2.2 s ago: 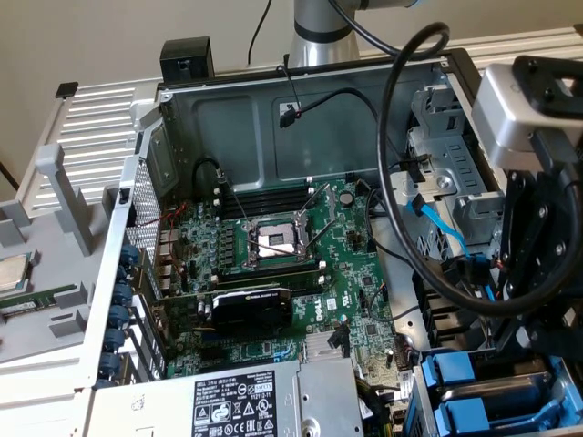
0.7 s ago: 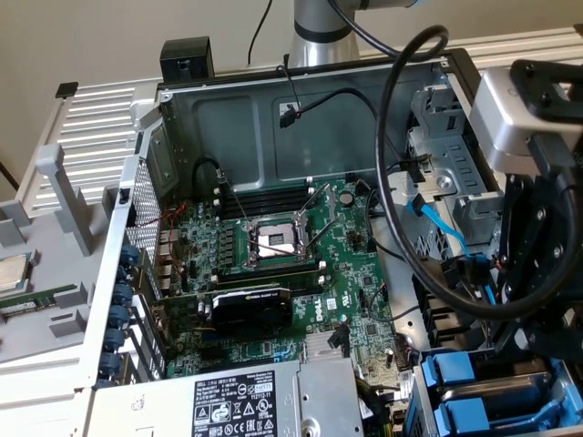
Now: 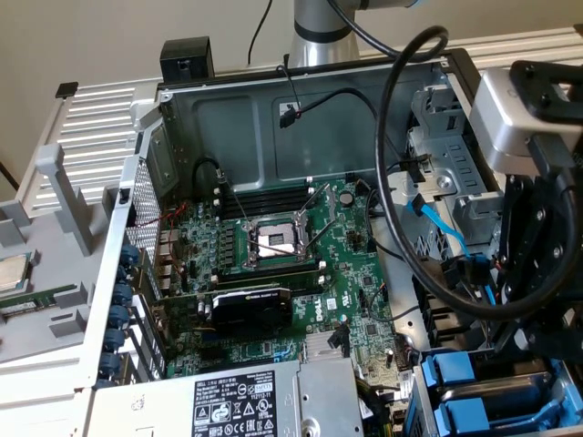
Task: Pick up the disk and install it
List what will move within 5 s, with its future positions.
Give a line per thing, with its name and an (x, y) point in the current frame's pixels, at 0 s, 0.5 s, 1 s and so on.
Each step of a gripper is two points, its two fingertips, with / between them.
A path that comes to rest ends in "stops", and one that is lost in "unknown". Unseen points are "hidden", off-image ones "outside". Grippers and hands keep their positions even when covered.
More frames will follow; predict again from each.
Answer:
black robot gripper: (492, 340)/(507, 370) (491, 340)/(506, 370) (491, 341)/(506, 371) (491, 341)/(506, 371) (492, 338)/(507, 368) (493, 333)/(508, 364) (494, 328)/(510, 359) (496, 323)/(512, 355) (498, 317)/(514, 349) (500, 307)/(518, 341) (502, 297)/(523, 331)

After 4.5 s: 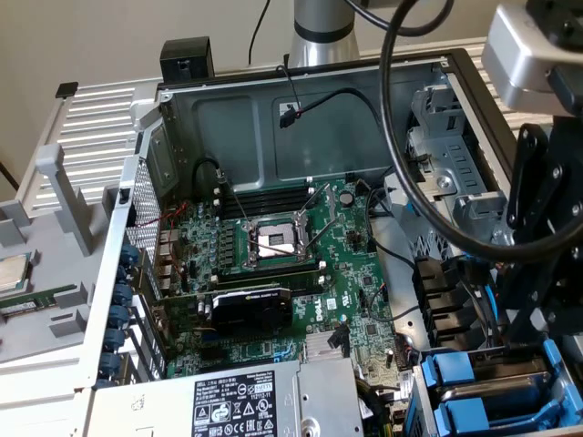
black robot gripper: (500, 307)/(518, 341) (502, 297)/(523, 331) (504, 289)/(526, 324) (505, 288)/(527, 322) (505, 288)/(527, 322) (509, 281)/(530, 316) (514, 270)/(534, 306) (522, 248)/(542, 282) (530, 225)/(549, 259) (529, 216)/(548, 249) (527, 207)/(546, 239)

